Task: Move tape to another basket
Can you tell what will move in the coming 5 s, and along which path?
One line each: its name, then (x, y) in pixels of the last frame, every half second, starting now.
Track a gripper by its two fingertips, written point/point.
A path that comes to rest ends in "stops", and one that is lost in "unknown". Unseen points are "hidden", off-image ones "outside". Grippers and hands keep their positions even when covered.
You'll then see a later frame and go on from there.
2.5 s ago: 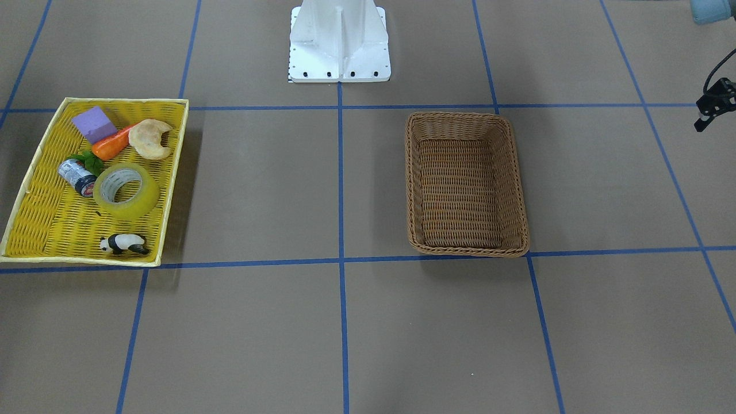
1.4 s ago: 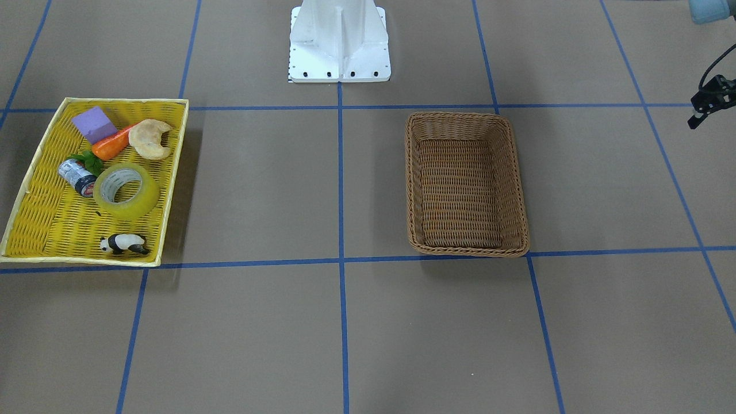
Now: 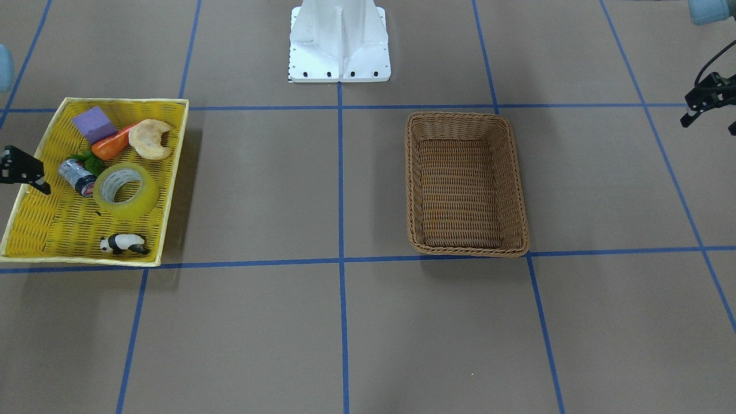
yellow tape roll: (125, 191) (125, 191) (125, 191) (126, 190) (127, 186) (131, 175) (138, 159) (163, 119) (188, 79) (195, 48) (173, 32)
robot's left gripper: (727, 135)/(683, 127) (727, 136)/(683, 127) (727, 136)/(683, 127) (727, 135)/(683, 127) (726, 135)/(682, 127) (726, 136)/(682, 127) (713, 141)/(671, 129) (666, 140)/(630, 123) (589, 128)/(556, 104) (552, 127)/(521, 97) (508, 120)/(479, 90)
robot's right gripper: (17, 190)/outside (82, 189)/(35, 211) (99, 187)/(60, 207) (105, 190)/(75, 206) (97, 195)/(87, 200) (85, 184)/(75, 191) (124, 164)/(115, 171) (170, 121)/(163, 130) (181, 71)/(176, 82) (181, 47)/(177, 59) (170, 30)/(168, 42)

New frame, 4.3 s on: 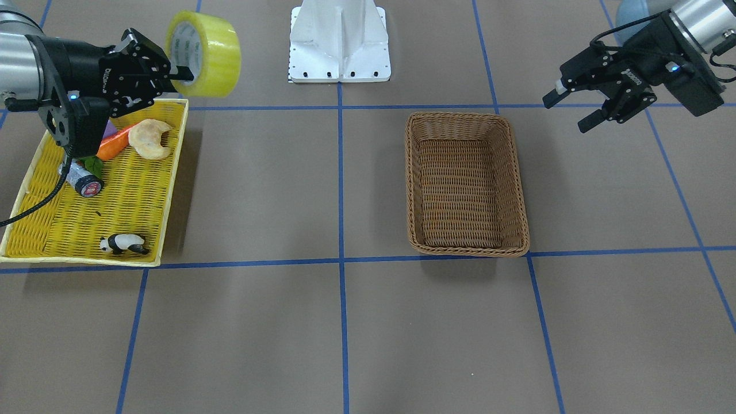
yellow tape roll: (204, 54) (181, 38) (159, 24) (138, 37) (151, 61) (186, 69) (224, 74) (253, 75) (264, 68) (267, 60) (270, 53)
robot's left gripper: (560, 126)/(529, 97) (528, 123)/(499, 93) (491, 117)/(463, 88) (459, 99)/(431, 69) (401, 74)/(376, 36) (355, 49)/(343, 3) (335, 34)/outside (296, 24)/outside (278, 21)/outside (277, 23)/outside (272, 18)/outside
robot's right gripper: (182, 51)/(177, 63) (178, 39)/(175, 52) (151, 34)/(153, 47) (135, 46)/(140, 60) (150, 69)/(157, 82) (195, 74)/(201, 86) (237, 81)/(241, 92) (252, 82)/(256, 93) (262, 76)/(265, 87) (262, 57)/(266, 69) (269, 52)/(271, 63)

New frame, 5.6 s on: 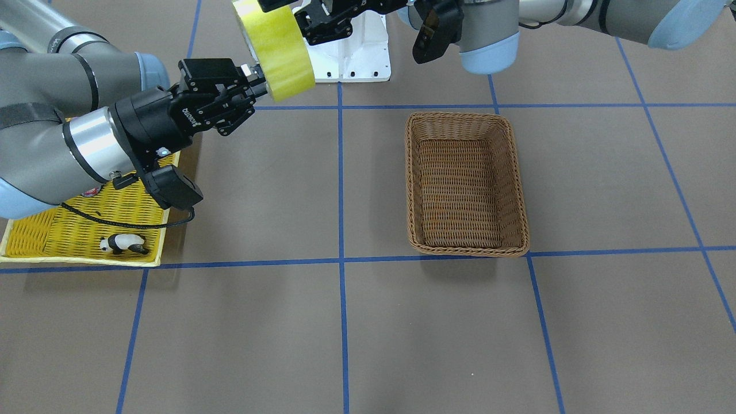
yellow tape roll: (273, 44) (272, 42) (289, 39) (319, 48) (384, 101) (436, 127) (460, 130) (465, 129) (466, 139) (465, 161) (464, 182)
robot's left gripper: (260, 12)/outside (254, 3)/outside outside (318, 12)/outside (369, 93)/(364, 84) (422, 122)/(414, 118) (460, 126)/(451, 125) (451, 126)/(442, 127) (441, 141)/(432, 142) (450, 166)/(440, 168) (445, 188)/(435, 190)
robot's right gripper: (271, 51)/(274, 62) (276, 53)/(279, 66) (261, 41)/(272, 82) (192, 52)/(211, 103) (108, 68)/(124, 124) (37, 90)/(48, 145) outside outside outside outside outside

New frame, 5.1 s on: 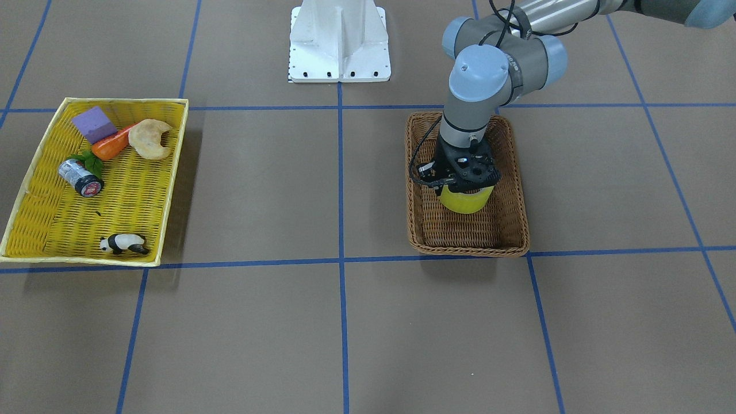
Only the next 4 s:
robot's left gripper: (442, 192)/(433, 194) (449, 192)/(428, 196) (474, 182)/(434, 188) (602, 198)/(554, 197) (730, 205)/(674, 198) outside/(712, 192) outside/(713, 188) stops

